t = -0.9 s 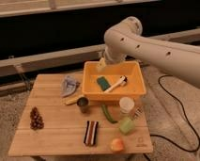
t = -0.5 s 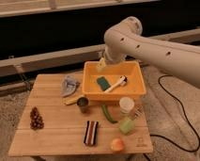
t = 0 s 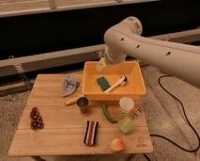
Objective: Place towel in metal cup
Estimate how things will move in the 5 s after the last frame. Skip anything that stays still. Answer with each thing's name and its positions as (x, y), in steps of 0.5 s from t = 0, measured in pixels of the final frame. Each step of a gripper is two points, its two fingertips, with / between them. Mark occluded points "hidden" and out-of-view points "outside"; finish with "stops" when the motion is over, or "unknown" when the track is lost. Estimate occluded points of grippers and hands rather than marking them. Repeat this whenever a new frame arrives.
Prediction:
robot's right gripper: (99, 70)/(120, 61) (99, 70)/(120, 61) (99, 70)/(119, 61) (93, 68)/(112, 58) (72, 65)/(90, 54) (57, 70)/(72, 57) (57, 82)/(70, 68) (57, 88)/(69, 74) (57, 88)/(69, 74) (57, 90)/(69, 77) (60, 94)/(73, 83)

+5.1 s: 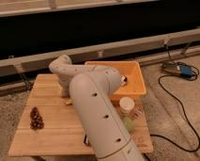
light blue-gray towel: (69, 88) (71, 88) (69, 86) (66, 82) (67, 87) (70, 95) (73, 102) (78, 103) (82, 103) (83, 103) (83, 102)
robot's right gripper: (60, 94)/(73, 84) (65, 90)/(70, 86) (66, 87)/(67, 86) (64, 85)/(65, 84) (65, 91)/(66, 90) (67, 98)/(68, 97) (71, 104)/(72, 103) (75, 106)/(76, 105) (77, 105)/(81, 102) (74, 107)/(86, 95) (75, 108)/(89, 93)

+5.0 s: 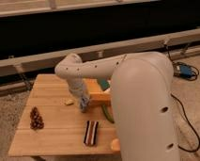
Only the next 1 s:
robot's right gripper: (75, 108)/(89, 93) (77, 109)/(91, 94) (76, 100)/(91, 84)

